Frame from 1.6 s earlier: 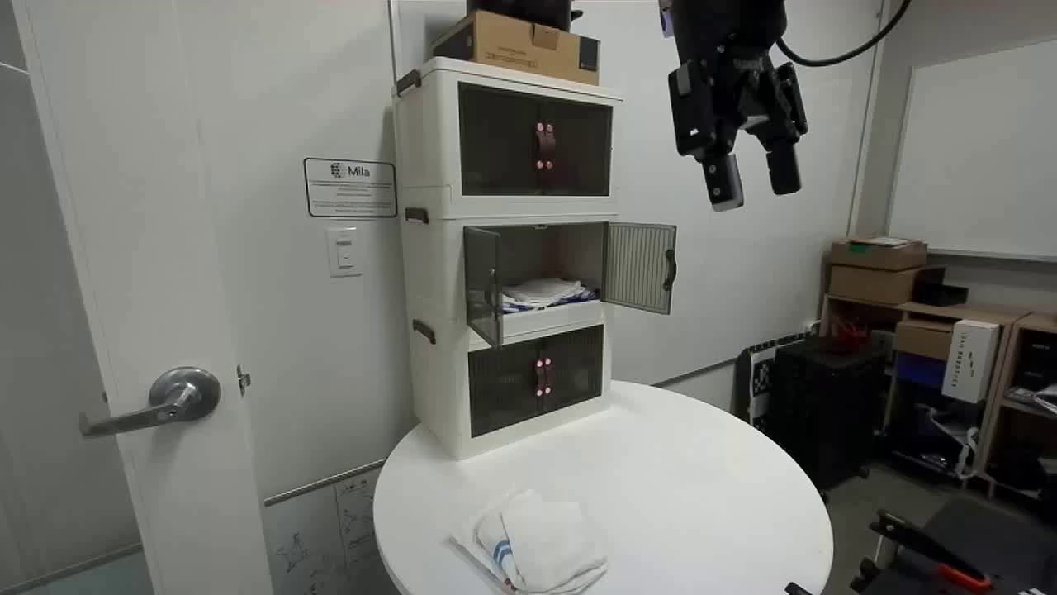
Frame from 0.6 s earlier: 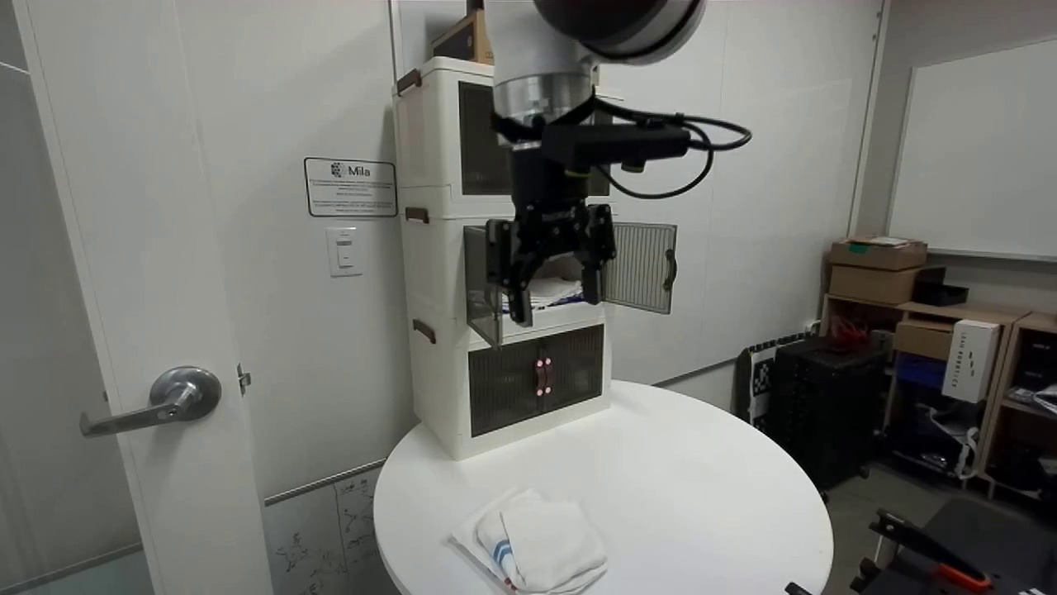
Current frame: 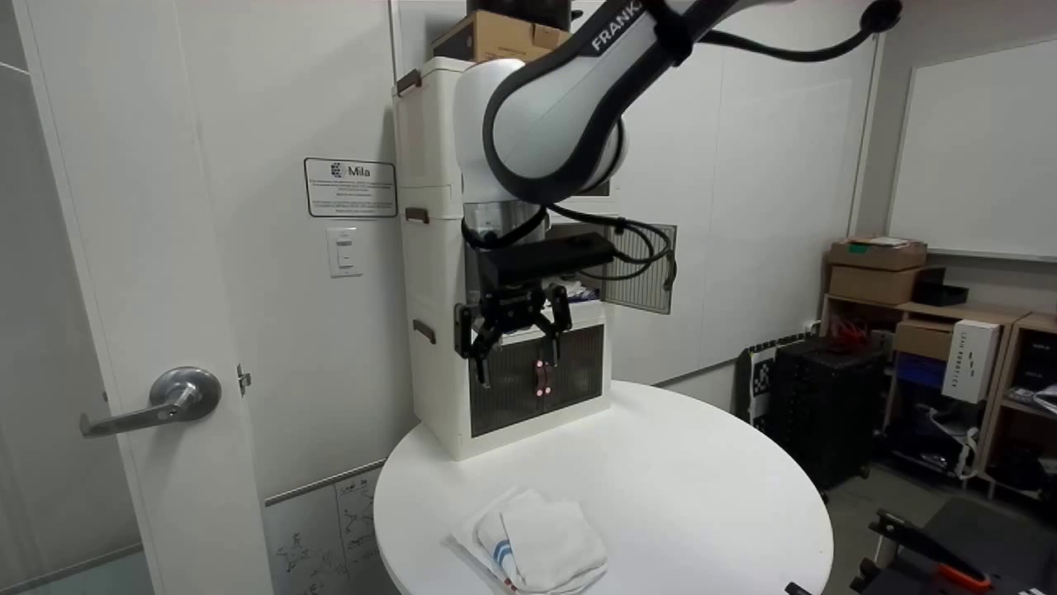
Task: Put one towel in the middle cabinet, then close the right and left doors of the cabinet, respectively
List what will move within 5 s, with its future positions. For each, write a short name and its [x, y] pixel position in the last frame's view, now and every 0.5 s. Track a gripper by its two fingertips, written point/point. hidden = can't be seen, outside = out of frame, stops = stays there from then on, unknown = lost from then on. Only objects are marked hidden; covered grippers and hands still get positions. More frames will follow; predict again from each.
white towel with blue stripes: [540, 542] [540, 542] [540, 542] [540, 542] [540, 542] [540, 542] [540, 542] [537, 544] [522, 534] [494, 492] [515, 438]
gripper: [547, 363]/[487, 382] [537, 397]/[481, 413] [528, 431]/[474, 448] [530, 458]/[479, 477] [534, 483]/[484, 504] [543, 506]/[494, 527] [549, 548]/[507, 568] [526, 550]/[512, 557] [509, 528]/[504, 530] [502, 472]/[496, 474] [520, 418]/[514, 419]

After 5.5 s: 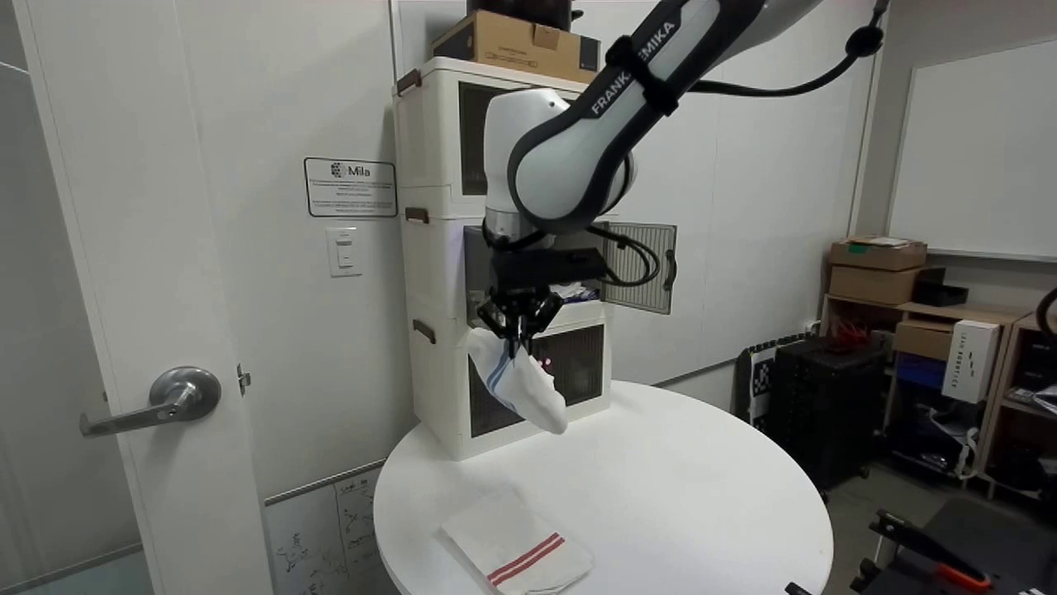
white towel with blue stripes: [517, 380] [518, 341] [531, 314] [544, 288] [566, 268] [612, 262] [633, 259] [604, 266] [580, 262] [585, 241] [640, 222]
gripper: [521, 358]/[515, 359] [525, 315]/[519, 316] [553, 273]/[547, 273] [573, 246]/[568, 245] [584, 236]/[577, 235] [639, 222]/[633, 222] [656, 221]/[650, 221] [610, 232]/[604, 233] [591, 240]/[586, 240] [594, 212]/[588, 211] [662, 178]/[656, 178]

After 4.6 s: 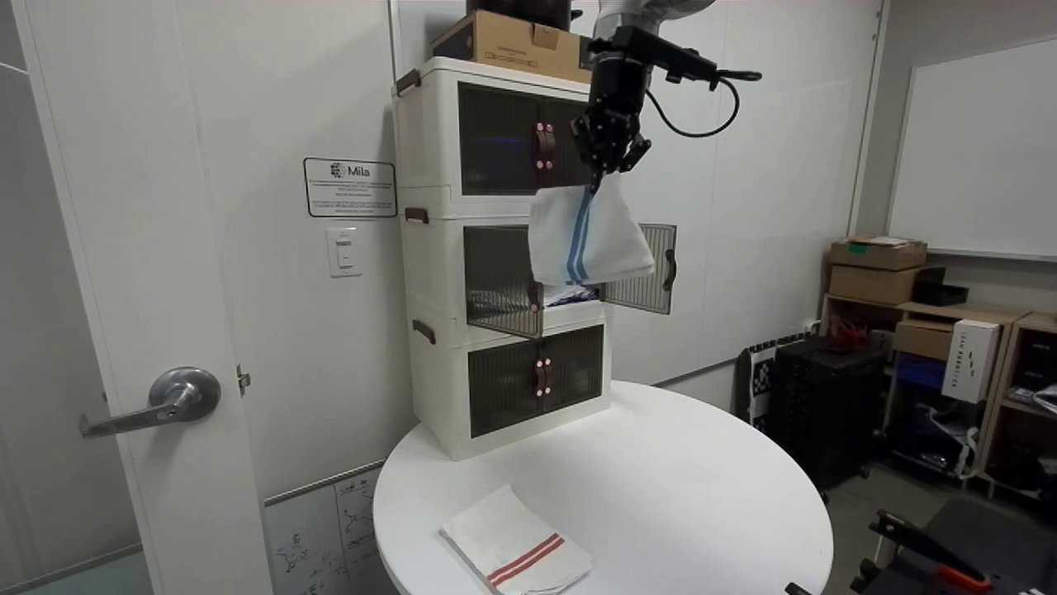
white towel with blue stripes: [586, 236] [653, 219] [684, 217] [660, 238] [637, 253] [619, 256] [602, 259] [596, 267] [591, 276] [584, 280] [573, 271]
gripper: [606, 203]/[600, 202] [676, 175]/[670, 174] [706, 176]/[700, 177] [677, 204]/[671, 204] [650, 227]/[645, 227] [626, 231]/[621, 232] [616, 232]/[611, 232] [616, 231]/[611, 232] [612, 246]/[607, 247] [595, 258]/[591, 258] [574, 249]/[570, 248]

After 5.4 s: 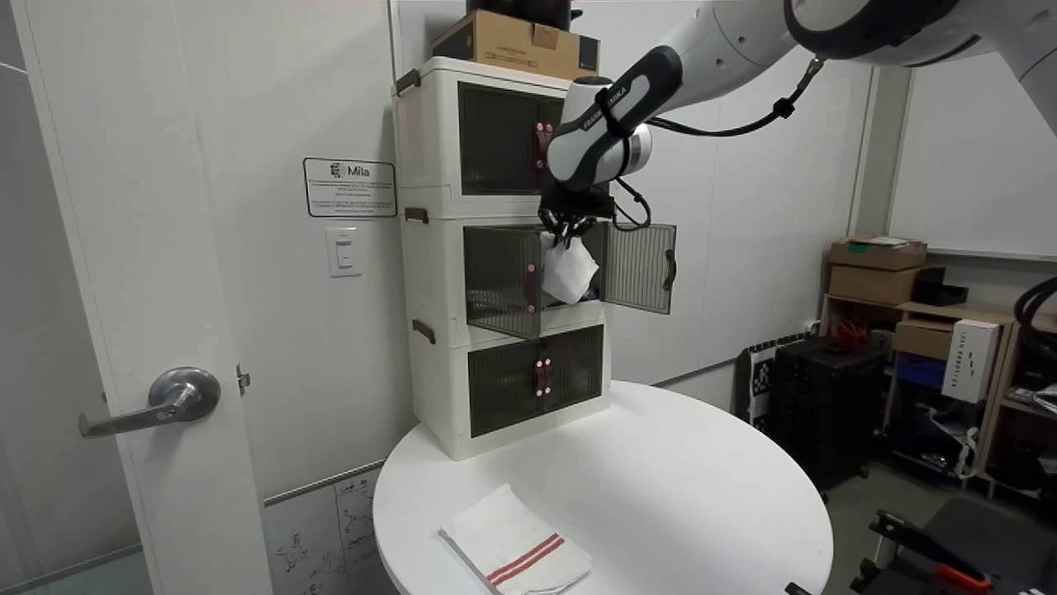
white towel with blue stripes: [566, 269] [568, 273] [561, 279] [557, 278] [554, 282] [552, 287] [549, 291] stops
left-hinged translucent cabinet door: [500, 283] [500, 283] [500, 283] [500, 283] [500, 282] [500, 281] [498, 282] [487, 285] [476, 288] stops
gripper: [564, 249]/[560, 248] [566, 255]/[562, 254] [557, 261]/[553, 260] [549, 262]/[545, 261] [544, 262]/[540, 261] [546, 261]/[536, 260] [558, 262]/[528, 261] [564, 262]/[530, 262] [578, 266]/[543, 270] [584, 278]/[549, 283] [578, 294]/[542, 299]

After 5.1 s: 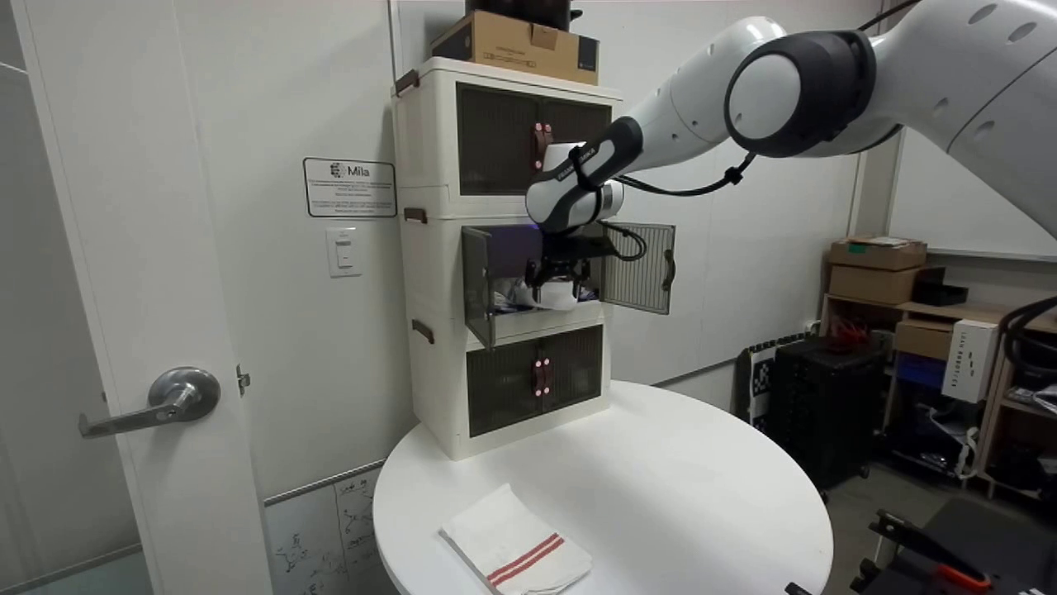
gripper: [576, 296]/[541, 301] [560, 307]/[536, 309] [544, 297]/[540, 297] [547, 278]/[544, 278] [549, 285]/[545, 284] [562, 281]/[540, 279] [579, 262]/[544, 261] [592, 248]/[554, 250] [602, 231]/[564, 237] [625, 210]/[587, 218] [654, 209]/[619, 218]

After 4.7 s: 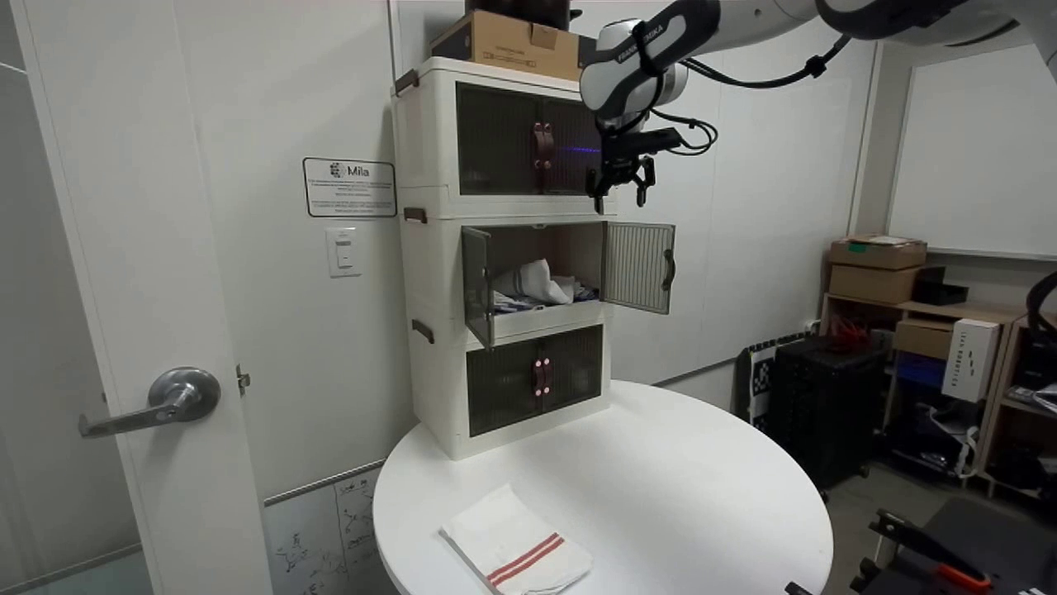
right-hinged translucent cabinet door: [639, 268] [639, 268] [638, 268] [627, 269] [610, 269] [593, 269] [583, 268] [576, 266] stops
gripper: [641, 206]/[604, 214] [659, 212]/[627, 223] [659, 222]/[633, 236] [642, 235]/[619, 248] [621, 243]/[595, 251] [594, 236]/[567, 240] [569, 243]/[539, 248] [555, 248]/[524, 254] [550, 242]/[519, 248] [556, 239]/[524, 243] [602, 209]/[567, 215]

